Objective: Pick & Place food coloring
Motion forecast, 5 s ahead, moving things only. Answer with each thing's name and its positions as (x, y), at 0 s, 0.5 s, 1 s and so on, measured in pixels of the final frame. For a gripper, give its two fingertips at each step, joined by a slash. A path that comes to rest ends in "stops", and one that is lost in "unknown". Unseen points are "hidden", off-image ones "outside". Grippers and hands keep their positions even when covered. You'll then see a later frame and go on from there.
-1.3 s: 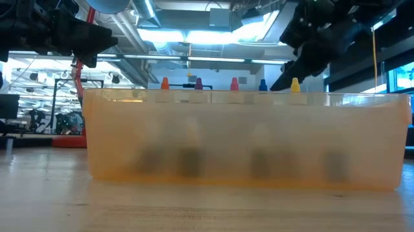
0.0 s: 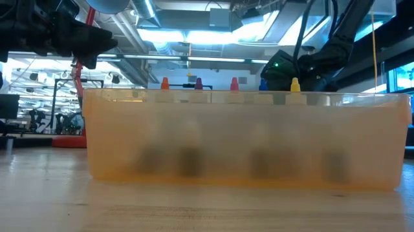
translucent orange plastic bin: (246, 139) (246, 139) (246, 139) (246, 139) (246, 139) (246, 139) (246, 139) (247, 139) (249, 139) (251, 139) (259, 139)
robot's left gripper: (117, 42)/(112, 35) (118, 46)/(113, 40) (118, 46)/(113, 40) (118, 46)/(113, 40) (118, 46)/(112, 39) (118, 46)/(113, 39) (117, 48)/(112, 41) (117, 48)/(112, 42) (117, 48)/(112, 41) (117, 47)/(112, 40) (111, 24)/(102, 14)
robot's right gripper: (272, 155)/(254, 149) (272, 154)/(257, 150) (267, 154)/(262, 152) (254, 113)/(253, 112) (264, 26)/(264, 28) (289, 17)/(287, 21) (332, 68)/(330, 69) (330, 104)/(329, 103) (331, 118)/(330, 115) (335, 120)/(333, 117) (321, 96)/(319, 96)

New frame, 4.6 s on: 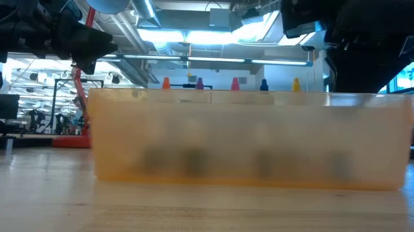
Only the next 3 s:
translucent orange plastic bin: (251, 139) (261, 139) (270, 139) stops
robot's left gripper: (117, 47)/(112, 39) (111, 21)/(102, 10) (105, 10)/outside (102, 16)/(93, 5) (102, 18)/(93, 8) (105, 25)/(97, 16) (105, 29)/(99, 20)
robot's right gripper: (336, 120)/(335, 116) (321, 77)/(318, 79) outside/(315, 9) (339, 25)/(326, 37) (348, 32)/(334, 41) (343, 36)/(332, 44) (336, 44)/(327, 51)

